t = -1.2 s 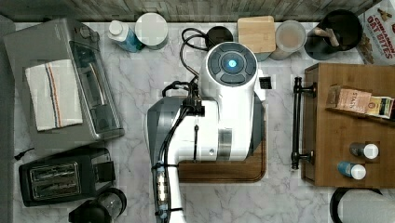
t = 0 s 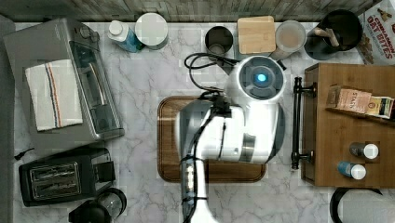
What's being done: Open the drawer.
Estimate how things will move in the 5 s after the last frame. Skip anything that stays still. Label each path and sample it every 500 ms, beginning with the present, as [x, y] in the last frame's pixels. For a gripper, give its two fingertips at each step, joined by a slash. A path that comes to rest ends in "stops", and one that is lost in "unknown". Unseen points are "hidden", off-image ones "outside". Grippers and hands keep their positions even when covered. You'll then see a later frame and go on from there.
gripper: [250, 104]/[220, 98] [290, 104]/[261, 98] [319, 118]/[291, 111] [320, 118]/[293, 111] [310, 113]/[283, 109] [312, 111]/[284, 108] [305, 124]/[279, 120] [303, 124]/[277, 118] [301, 127]/[276, 123] [300, 128]/[275, 125] [293, 127]/[268, 126]

